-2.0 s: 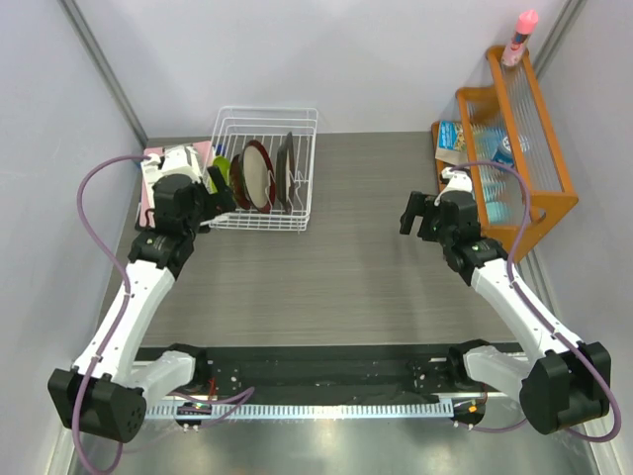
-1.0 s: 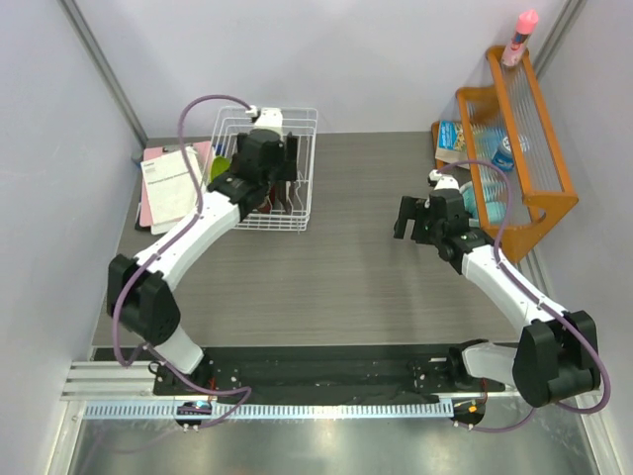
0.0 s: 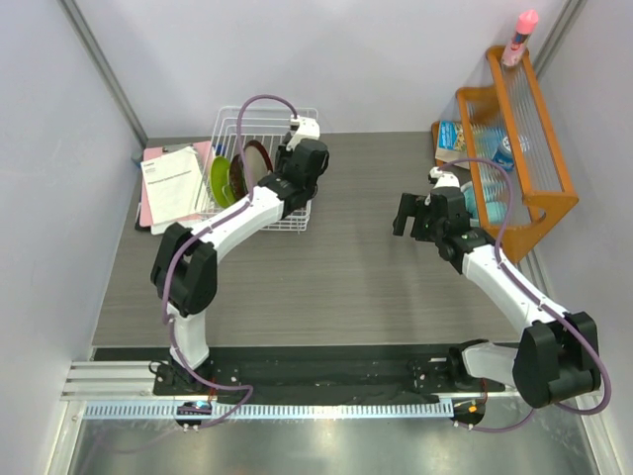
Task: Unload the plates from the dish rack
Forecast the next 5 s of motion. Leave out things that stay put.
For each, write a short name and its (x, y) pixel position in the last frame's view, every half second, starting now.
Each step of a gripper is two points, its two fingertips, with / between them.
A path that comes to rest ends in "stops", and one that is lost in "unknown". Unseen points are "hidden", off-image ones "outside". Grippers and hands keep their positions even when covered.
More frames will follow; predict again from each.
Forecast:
gray-rimmed cream plate: (286, 172) (289, 170) (289, 155) (301, 163) (329, 223) (329, 216) (337, 232) (338, 233) (363, 245) (380, 265) (378, 262)
robot's left gripper: (280, 162)/(281, 162) (281, 160)/(282, 160) (279, 145)/(279, 145) (289, 141)/(289, 141) (304, 206)/(304, 206) (296, 207)/(296, 207) (306, 225)/(306, 225) (302, 220)/(312, 216) (277, 211)/(307, 205) (242, 202)/(278, 196) (235, 206)/(272, 200)
robot's right gripper: (395, 223)/(428, 226) (397, 222)/(430, 226) (400, 220)/(434, 224) (394, 221)/(426, 224) (375, 222)/(399, 228) (366, 236)/(383, 246) (364, 234)/(370, 238) (370, 234)/(370, 234) (403, 241)/(404, 242) (413, 264)/(414, 265) (410, 260)/(412, 261)

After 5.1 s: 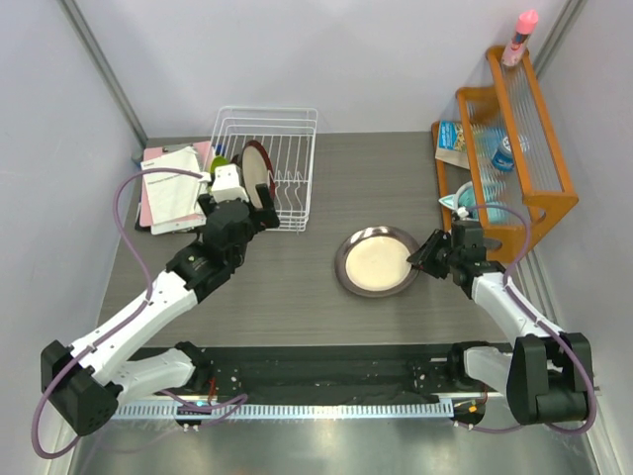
red-rimmed cream plate: (257, 176) (257, 176) (257, 176) (257, 176) (264, 175) (268, 171) (268, 165) (279, 173) (333, 234) (351, 224) (353, 230)
robot's left gripper: (234, 206)/(271, 200) (230, 200)/(268, 194) (227, 177)/(261, 170) (236, 174)/(255, 170) (248, 170)/(250, 170) (254, 170)/(256, 170) (249, 159)/(252, 159) (255, 170)/(258, 169) (305, 227)/(307, 226) (320, 220)/(322, 220) (318, 223)/(321, 221)
robot's right gripper: (410, 259)/(416, 263) (416, 263)/(431, 271) (417, 231)/(438, 239) (412, 235)/(433, 243) (411, 235)/(431, 243) (409, 237)/(429, 245) (409, 236)/(429, 244) (400, 230)/(419, 237) (383, 232)/(399, 238) (379, 234)/(390, 239) (381, 235)/(382, 236)

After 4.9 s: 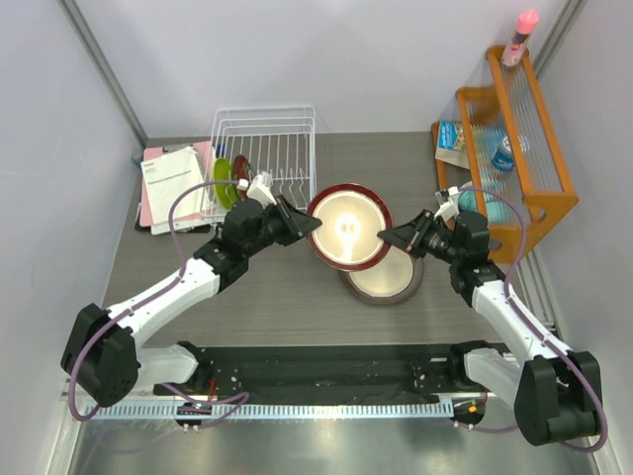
red-rimmed cream plate: (349, 227) (367, 241) (382, 252) (377, 255) (376, 260) stops
robot's left gripper: (319, 222)/(321, 221) (307, 220)/(325, 215) (277, 211)/(302, 207) (260, 213)/(289, 208) (259, 214)/(288, 208) (245, 214)/(279, 207) (224, 190)/(256, 181) (227, 187)/(249, 180) (234, 181)/(236, 180) (233, 180)/(235, 180) (230, 167)/(232, 167)
robot's right gripper: (380, 235)/(381, 236) (398, 247)/(400, 248) (412, 259)/(415, 260) (406, 262)/(408, 264) (401, 265)/(410, 271) (401, 252)/(425, 265) (414, 241)/(442, 253) (406, 242)/(433, 254) (401, 240)/(428, 251) stops

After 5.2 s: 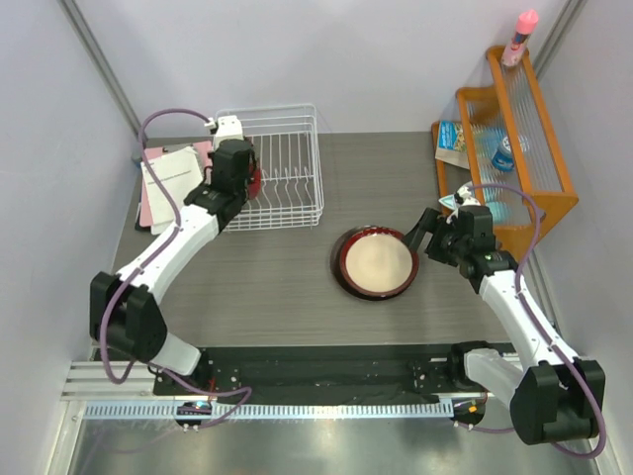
red floral plate: (248, 172) (288, 196) (327, 224) (332, 230) (332, 234) (346, 244) (347, 245) (368, 247) (379, 254) (378, 260) (378, 261)
robot's left gripper: (232, 166)/(233, 166) (263, 192)/(264, 192) (302, 223)/(302, 223) (309, 230)/(310, 229) (307, 232)/(308, 231) (325, 243)/(326, 243) (325, 240)/(326, 240) (303, 233)/(321, 231) (250, 219)/(278, 215) (227, 212)/(265, 207) (209, 193)/(245, 184)
robot's right gripper: (404, 239)/(430, 250) (392, 235)/(415, 244) (371, 236)/(390, 242) (363, 237)/(382, 244) (367, 231)/(387, 238) (359, 234)/(373, 239) (369, 241)/(370, 241) (393, 246)/(393, 246) (404, 253)/(405, 253) (395, 254)/(408, 262) (404, 241)/(423, 249)

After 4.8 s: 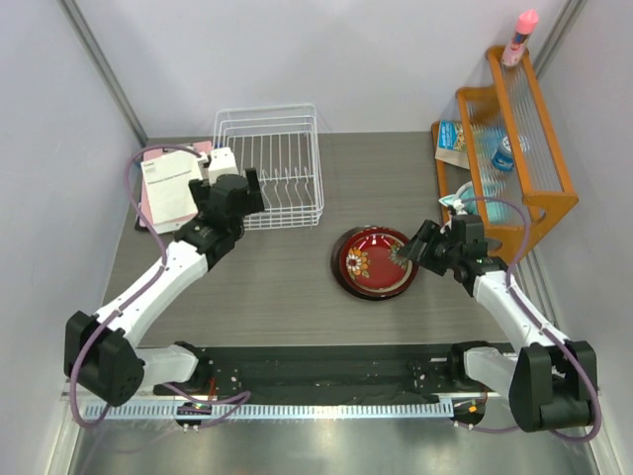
lime green plate: hidden hidden (231, 185) (234, 186) (230, 177) (257, 181) (304, 224) (327, 241) (336, 245) (356, 247) (376, 253)
robot's left gripper: (214, 199)/(250, 191) (219, 188)/(251, 181) (215, 180)/(239, 173) (225, 183)/(227, 183) (217, 172)/(218, 172) (236, 170)/(238, 170) (294, 235)/(295, 234) (309, 232)/(311, 232) (322, 245)/(323, 245) (292, 241)/(314, 239) (242, 242)/(270, 238)
robot's right gripper: (400, 251)/(417, 260) (405, 235)/(424, 243) (401, 242)/(419, 249) (400, 241)/(418, 248) (399, 242)/(417, 249) (401, 235)/(420, 241) (379, 239)/(395, 244) (357, 244)/(371, 248) (354, 245)/(355, 245) (379, 245)/(380, 245) (398, 256)/(400, 256)

